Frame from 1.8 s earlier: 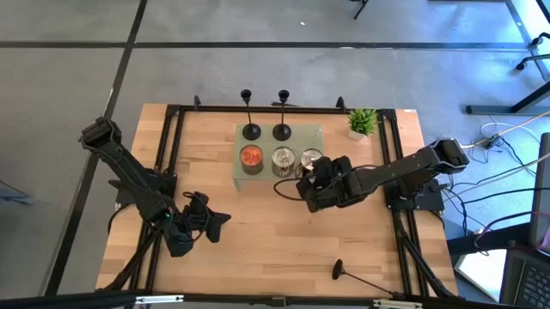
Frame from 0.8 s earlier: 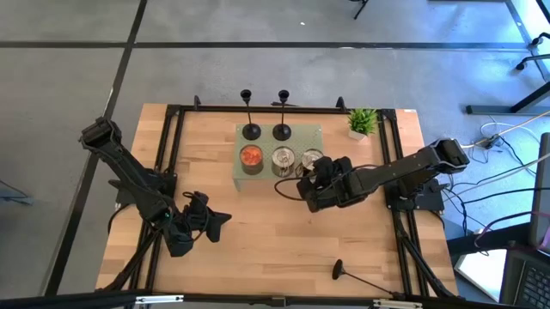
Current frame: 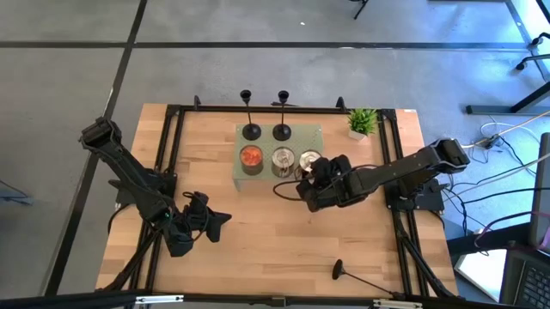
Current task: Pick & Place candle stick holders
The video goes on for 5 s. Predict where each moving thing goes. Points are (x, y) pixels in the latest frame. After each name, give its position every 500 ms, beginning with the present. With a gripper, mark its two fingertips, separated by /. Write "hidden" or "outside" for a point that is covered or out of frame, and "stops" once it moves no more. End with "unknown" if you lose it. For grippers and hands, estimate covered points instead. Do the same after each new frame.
robot's right gripper: (302, 173)/(320, 161) (301, 175)/(319, 162) (294, 181)/(311, 166) (296, 176)/(312, 162) (301, 174)/(319, 162) (300, 176)/(319, 163) (300, 177)/(319, 165) (300, 178)/(319, 164) (300, 178)/(319, 165) (305, 181)/(324, 168) (308, 188)/(325, 173)

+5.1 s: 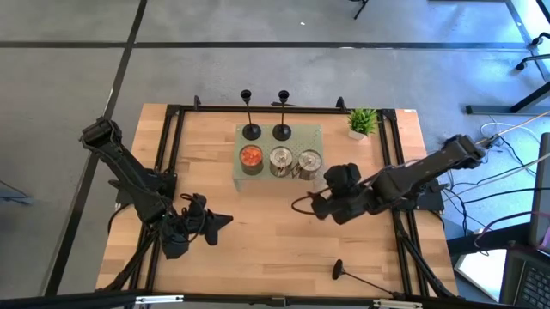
robot's right gripper: (308, 192)/(325, 175) (300, 234)/(308, 216) (310, 239)/(288, 218) (388, 218)/(344, 181) (306, 194)/(301, 170) (332, 158)/(335, 157) (318, 161)/(321, 160) (315, 159)/(322, 156) stops

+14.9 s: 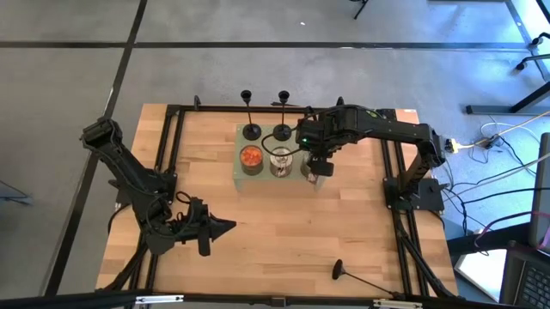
robot's left gripper: (236, 224)/(236, 224) (236, 224)/(236, 224) (236, 224)/(236, 224) (236, 224)/(236, 225) (236, 226)/(236, 226) (236, 233)/(236, 233) (236, 236)/(236, 236) (234, 240)/(234, 240) (232, 249)/(232, 249) stops
robot's right gripper: (318, 150)/(318, 149) (318, 149)/(318, 147) (313, 142)/(313, 140) (297, 156)/(297, 154) (306, 213)/(305, 212) (334, 261)/(333, 259) (350, 286)/(350, 284) (362, 301)/(363, 293) (346, 303)/(355, 286) outside (361, 299)/(377, 290)

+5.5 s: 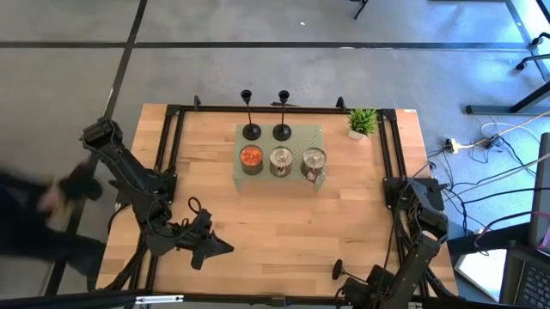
black candlestick holder: (367, 282) (368, 278) (370, 275) (367, 282) (362, 295) (363, 290) (348, 284) (318, 269) (288, 241) (259, 205) (248, 171)
robot's right gripper: (361, 300)/(369, 285) (366, 301)/(374, 287) (371, 291)/(381, 278) (370, 287)/(379, 275) (370, 296)/(376, 287) (371, 289)/(372, 287) (346, 275)/(348, 274) (325, 258)/(326, 257) (293, 234)/(294, 232) (258, 206)/(259, 205) (244, 171)/(244, 170)

